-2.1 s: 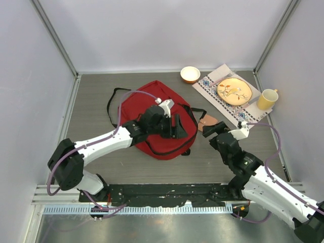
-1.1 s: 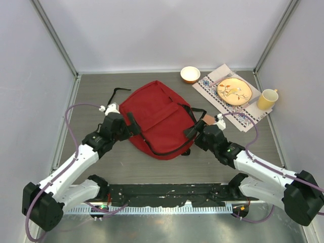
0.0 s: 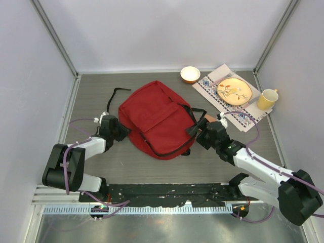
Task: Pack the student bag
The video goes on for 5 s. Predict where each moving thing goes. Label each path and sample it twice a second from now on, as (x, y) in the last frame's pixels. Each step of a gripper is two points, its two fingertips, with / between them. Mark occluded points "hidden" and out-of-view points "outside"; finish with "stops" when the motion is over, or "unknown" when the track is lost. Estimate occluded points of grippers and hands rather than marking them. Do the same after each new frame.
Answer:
robot's left gripper: (129, 132)/(130, 130) (128, 135)/(128, 135) (128, 145)/(131, 140) (128, 149)/(133, 139) (134, 143)/(134, 142) (133, 139)/(133, 139) (133, 140)/(133, 140) (133, 139)/(133, 139) (133, 139)/(133, 139) (133, 139)/(133, 139) (130, 146)/(135, 136)
robot's right gripper: (186, 130)/(197, 139) (180, 125)/(187, 130) (172, 117)/(179, 121) (189, 109)/(202, 114) (170, 132)/(177, 132) (152, 148)/(157, 146) (148, 139)/(154, 137) (146, 141)/(153, 138) (149, 139)/(155, 136) (152, 136)/(153, 136) (155, 136)/(155, 136)

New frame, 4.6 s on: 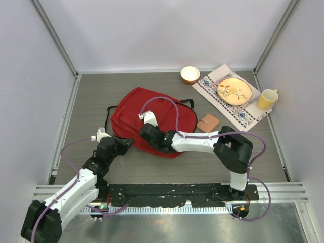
robot's left gripper: (133, 140)/(133, 139) (129, 146)/(134, 135) (133, 142)/(139, 131) (141, 135)/(143, 130) (142, 131)/(142, 131) (139, 130)/(139, 130) (137, 131)/(137, 131) (136, 132)/(136, 132) (136, 133)/(136, 133) (131, 130)/(132, 130) (130, 133)/(130, 132)
robot's right gripper: (153, 136)/(153, 136) (156, 136)/(156, 136) (156, 136)/(156, 136) (157, 140)/(157, 140) (157, 139)/(157, 139) (158, 139)/(158, 139) (155, 143)/(155, 143) (154, 145)/(154, 145) (154, 146)/(155, 145) (157, 150)/(158, 150) (160, 144)/(160, 144)

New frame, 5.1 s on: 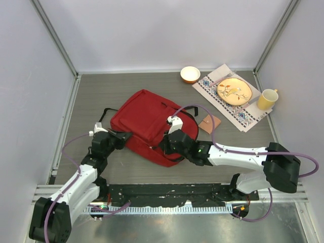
red backpack: (154, 128) (153, 127) (151, 126) (149, 125) (147, 124) (147, 124) (147, 124) (148, 123) stops
robot's left gripper: (130, 133)/(130, 133) (130, 134)/(130, 134) (120, 126)/(120, 126) (116, 134)/(120, 122) (117, 145)/(122, 132) (126, 146)/(133, 134) (140, 148)/(148, 138) (146, 142)/(147, 141) (148, 140)/(148, 139) (150, 141)/(150, 141) (150, 142)/(150, 142)
robot's right gripper: (160, 144)/(160, 144) (165, 147)/(165, 147) (167, 147)/(167, 147) (157, 143)/(157, 143) (157, 143)/(157, 143) (157, 143)/(157, 143) (157, 143)/(157, 143) (157, 142)/(157, 142) (157, 144)/(157, 144) (153, 138)/(153, 138) (150, 139)/(154, 139)

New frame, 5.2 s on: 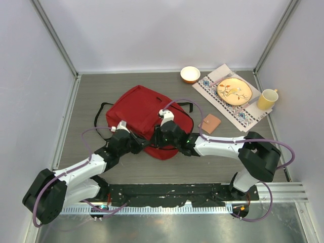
red backpack: (149, 122) (149, 122) (149, 122) (149, 122) (149, 122) (144, 120) (141, 119) stops
robot's left gripper: (150, 142)/(150, 142) (150, 143)/(150, 143) (150, 143)/(150, 143) (150, 143)/(150, 143) (150, 143)/(150, 143) (142, 139)/(142, 139) (128, 138)/(129, 135) (120, 132)/(129, 123) (139, 150)/(145, 138) (153, 148)/(157, 134) (159, 138)/(159, 138)
robot's right gripper: (151, 139)/(156, 138) (155, 136)/(160, 135) (155, 145)/(160, 144) (157, 147)/(158, 146) (159, 143)/(160, 143) (167, 138)/(167, 138) (168, 135)/(168, 135) stops

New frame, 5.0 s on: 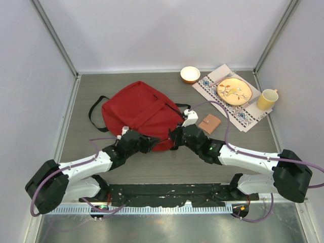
red backpack: (142, 116) (138, 121) (139, 123) (139, 124) (139, 124) (139, 124) (139, 124) (140, 126) (138, 129) (137, 130) (142, 130)
robot's left gripper: (158, 139)/(158, 138) (142, 148)/(143, 148) (128, 151)/(137, 143) (144, 132)/(158, 133) (165, 141)/(178, 149) (163, 133)/(177, 140) (170, 138)/(177, 142) (168, 148)/(168, 148) (160, 156)/(160, 156) (158, 159)/(158, 159) (157, 159)/(158, 159)
robot's right gripper: (170, 134)/(170, 134) (173, 131)/(173, 131) (177, 129)/(177, 129) (178, 130)/(178, 130) (179, 130)/(179, 130) (179, 129)/(179, 129) (180, 129)/(180, 129) (179, 131)/(179, 131) (173, 124)/(174, 124) (169, 116)/(170, 116) (175, 116)/(175, 116)

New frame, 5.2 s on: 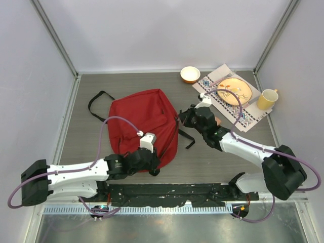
red backpack: (143, 130) (155, 131) (156, 133) (156, 133) (156, 133) (154, 134) stops
robot's left gripper: (157, 160)/(160, 161) (154, 152)/(169, 157) (144, 133)/(163, 134) (140, 132)/(158, 131) (141, 132)/(159, 131) (149, 125)/(167, 124) (168, 120)/(181, 121) (170, 122)/(179, 123) (173, 123)/(177, 123) (174, 123)/(174, 123) (170, 121)/(170, 121)
robot's right gripper: (180, 115)/(181, 115) (193, 119)/(193, 119) (191, 120)/(200, 122) (186, 120)/(195, 123) (183, 119)/(192, 122) (185, 127)/(185, 127) (183, 124)/(183, 124) (183, 125)/(183, 125) (183, 125)/(183, 125) (183, 125)/(184, 126) (181, 121)/(187, 123)

